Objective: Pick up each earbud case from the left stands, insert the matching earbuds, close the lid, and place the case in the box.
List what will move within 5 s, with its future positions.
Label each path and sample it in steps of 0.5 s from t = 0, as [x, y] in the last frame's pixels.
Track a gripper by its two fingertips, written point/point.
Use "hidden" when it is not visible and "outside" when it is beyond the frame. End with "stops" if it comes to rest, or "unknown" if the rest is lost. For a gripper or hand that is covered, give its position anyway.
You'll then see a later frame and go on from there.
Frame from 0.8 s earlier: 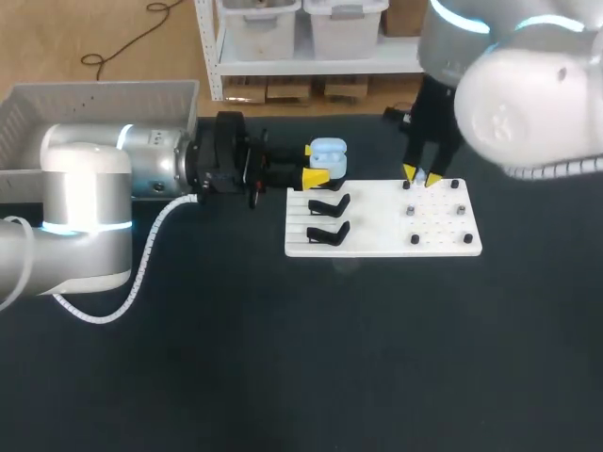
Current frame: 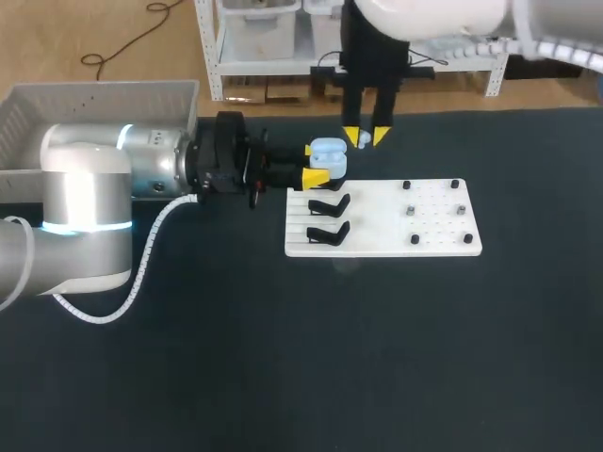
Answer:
light blue earbud: [364, 139] [347, 129] [328, 135] [326, 143] [326, 150] [324, 150] [325, 152] [324, 152] [322, 153] stops
robot's right gripper: [360, 143]/[372, 143] [344, 133]/[356, 133] [319, 139]/[331, 138] [319, 147]/[329, 146] [320, 153]/[330, 151] [318, 155]/[328, 153] [319, 157]/[329, 155] [318, 155]/[328, 153] [317, 157]/[327, 155] [299, 156]/[337, 147] [319, 124]/[381, 122]

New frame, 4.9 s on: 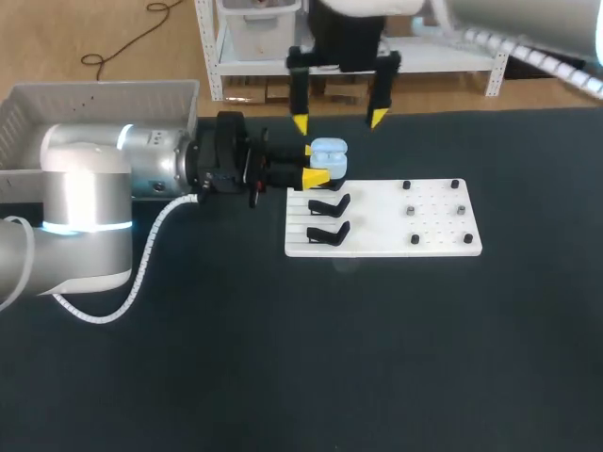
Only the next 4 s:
light blue earbud case: [329, 159] [329, 159] [329, 159] [329, 160] [328, 163] [328, 161] [307, 129] [248, 93] [184, 75]
robot's left gripper: [329, 161]/[328, 172] [329, 161]/[328, 172] [329, 161]/[328, 172] [329, 161]/[328, 173] [329, 161]/[328, 172] [329, 161]/[328, 172] [318, 131]/[318, 141] [254, 89]/[257, 98] [144, 83]/[152, 89]
robot's right gripper: [307, 132]/[369, 127] [342, 117]/[401, 125] [339, 134]/[397, 140] [337, 142]/[396, 148] [340, 144]/[399, 150] [349, 125]/[413, 124] [361, 145]/[429, 142] stops

